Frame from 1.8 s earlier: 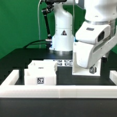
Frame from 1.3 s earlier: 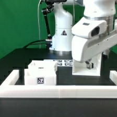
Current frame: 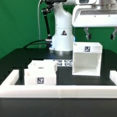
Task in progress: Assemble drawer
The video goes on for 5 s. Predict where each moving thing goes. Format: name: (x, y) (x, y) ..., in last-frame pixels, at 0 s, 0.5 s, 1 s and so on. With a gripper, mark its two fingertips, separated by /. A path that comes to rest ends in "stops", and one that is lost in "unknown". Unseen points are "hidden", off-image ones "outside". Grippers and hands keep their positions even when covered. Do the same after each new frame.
white drawer housing: (87, 59) (87, 59) (87, 59) (87, 59) (87, 59) (87, 59) (87, 60) (88, 63) (90, 68) stops
gripper: (91, 39)/(110, 39) (90, 39)/(109, 39) (90, 42)/(107, 42) (94, 47)/(110, 46) (97, 48)/(103, 48) (100, 48)/(101, 48) (100, 48)/(101, 48) (101, 53)/(102, 52) (105, 55)/(106, 55) (106, 55)/(108, 55) (107, 58)/(109, 57)

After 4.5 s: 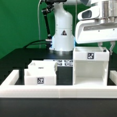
white drawer housing: (91, 67) (91, 67) (94, 68) (97, 68) (102, 69) (104, 70) stops
gripper: (106, 55)/(108, 55) (107, 58)/(109, 57) (108, 56)/(110, 56) (110, 60)/(111, 60) (110, 60)/(111, 60) (112, 62)/(113, 63) (110, 59)/outside (103, 50)/outside (99, 50)/outside (95, 51)/outside (67, 52)/(88, 50)

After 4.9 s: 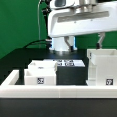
white drawer with knob: (40, 78) (40, 78) (40, 78) (40, 78) (40, 78) (40, 78) (40, 78) (40, 78) (42, 76) (46, 72) (50, 73)
gripper: (73, 52)/(95, 49) (57, 54)/(78, 52) (41, 62)/(61, 60) (37, 67)/(56, 65) (39, 72)/(58, 71) (42, 76)/(60, 74) (43, 79)/(60, 77) (51, 80)/(55, 79) (55, 78)/(56, 77) (57, 71)/(58, 71) (58, 72)/(59, 72)

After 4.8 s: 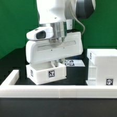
white drawer with knob: (46, 72) (55, 74) (61, 75) (67, 76) (73, 78) (78, 79) (82, 79) (85, 79) (86, 80) stops
gripper: (57, 72)/(58, 71) (59, 72)/(60, 72) (61, 73)/(61, 73) (63, 75)/(63, 75) (70, 77)/(70, 77) (73, 78)/(73, 78) (76, 78)/(76, 78) (77, 79)/(77, 78) (78, 79)/(78, 78) (81, 75)/(80, 71) (74, 69)/(73, 63)

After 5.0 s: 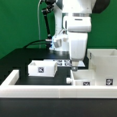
white drawer with knob: (85, 80) (85, 80) (88, 80) (91, 80) (102, 80) stops
gripper: (74, 69)/(73, 63) (67, 74)/(65, 68) (66, 83)/(64, 75) (75, 85)/(72, 77) (85, 85)/(80, 77) (81, 85)/(78, 77) (55, 76)/(57, 70) (44, 65)/(48, 60) (42, 65)/(51, 60) (38, 62)/(54, 59) (39, 62)/(56, 60)

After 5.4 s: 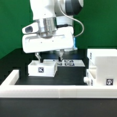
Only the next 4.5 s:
white drawer with knob: (43, 69) (43, 69) (43, 69) (43, 69) (50, 67) (56, 65) (57, 67) (61, 66) (67, 67) (73, 67)
gripper: (42, 62)/(58, 61) (46, 68)/(61, 66) (48, 71)/(63, 70) (55, 70)/(57, 70) (58, 69)/(59, 69) (68, 65)/(69, 65) (66, 66)/(67, 65) (65, 65)/(66, 65) (66, 65)/(67, 65) (67, 66)/(67, 65)

